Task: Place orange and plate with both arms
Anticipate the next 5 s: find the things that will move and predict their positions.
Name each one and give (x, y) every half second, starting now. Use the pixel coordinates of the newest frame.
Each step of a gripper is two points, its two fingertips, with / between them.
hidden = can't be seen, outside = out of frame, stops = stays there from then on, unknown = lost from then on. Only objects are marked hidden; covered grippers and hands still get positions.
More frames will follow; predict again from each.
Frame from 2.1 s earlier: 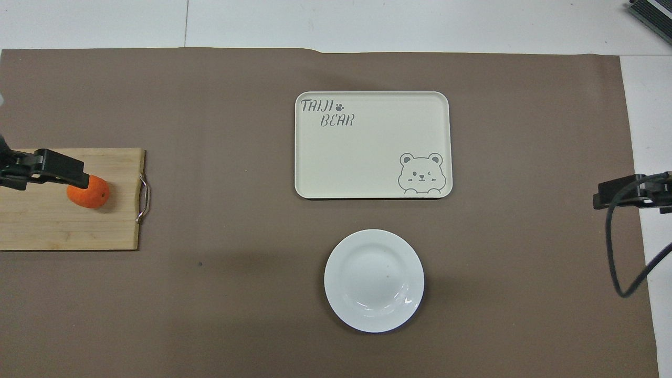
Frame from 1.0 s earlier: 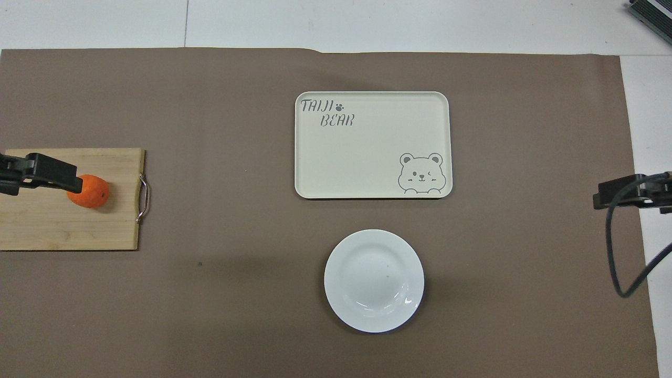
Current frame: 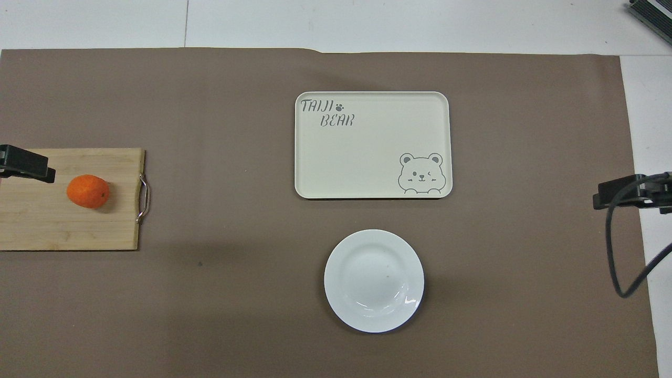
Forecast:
orange: (88, 191) (88, 191) (88, 191) (88, 191) (85, 189) (60, 184) (43, 182) (113, 187) (233, 213) (310, 236) hidden
left gripper: (55, 176)/(5, 172) (54, 172)/(10, 169) (75, 176)/(41, 173) (102, 186)/(76, 183) (107, 189)/(81, 185) (88, 185)/(55, 180) (79, 182)/(34, 177) (148, 184)/(106, 181) (268, 204)/(236, 204) (357, 235)/(330, 237) (391, 256)/(366, 259)

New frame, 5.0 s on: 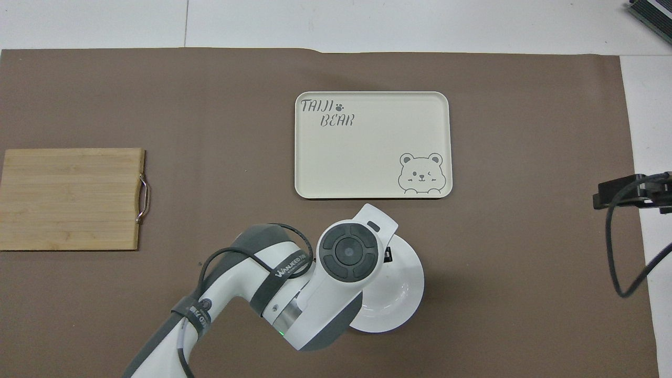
left gripper: (391, 256)/(366, 259) (383, 269)/(357, 271) (329, 190)/(295, 190) (214, 164)/(172, 162) (134, 166)/(85, 161) (86, 171)/(37, 167) (79, 172)/(30, 170) stops
right gripper: (594, 202)/(601, 194) (594, 202)/(601, 194) (594, 202)/(601, 194) (594, 202)/(601, 194) (585, 203)/(593, 197) (544, 207)/(553, 202) (472, 215)/(482, 212) (440, 231)/(451, 228) (412, 254)/(423, 253) (403, 262)/(413, 261) (397, 269)/(408, 267)

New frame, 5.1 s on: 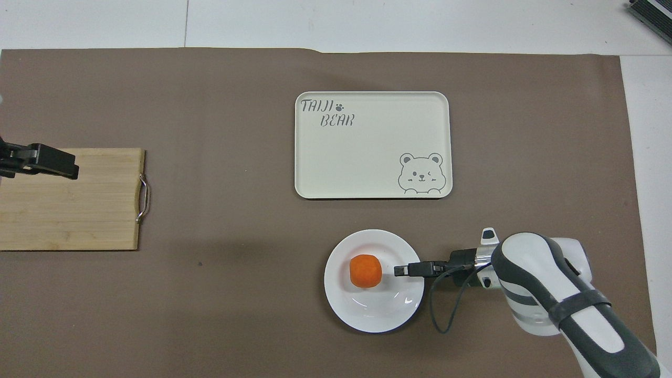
orange: (365, 271) (356, 271) (367, 252) (382, 227) (389, 204) (388, 162) (379, 139) (355, 143) stops
white plate: (374, 280) (367, 281) (367, 269) (369, 247) (371, 218) (370, 167) (372, 143) (374, 135) stops
right gripper: (395, 271)/(406, 270) (395, 273)/(403, 273) (398, 263)/(403, 264) (401, 244)/(406, 245) (405, 217)/(410, 218) (405, 170)/(411, 171) (403, 147)/(408, 148) (403, 139)/(408, 140) (402, 139)/(407, 140) (405, 135)/(413, 137) (416, 129)/(425, 131)

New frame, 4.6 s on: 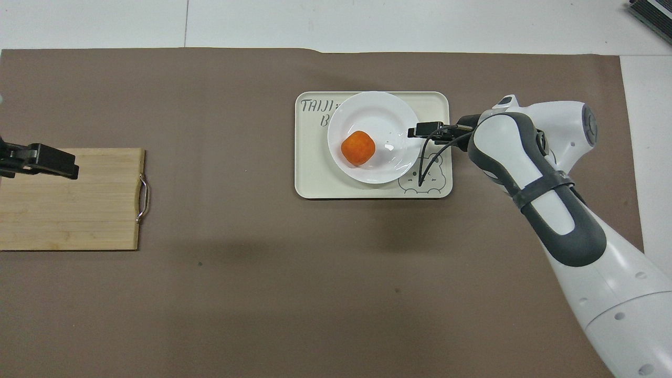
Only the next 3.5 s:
right gripper: (408, 132)/(418, 134) (419, 128)/(428, 129) (517, 147)/(525, 146) (579, 164)/(587, 161) (600, 181)/(608, 176) (605, 190)/(613, 185) stops

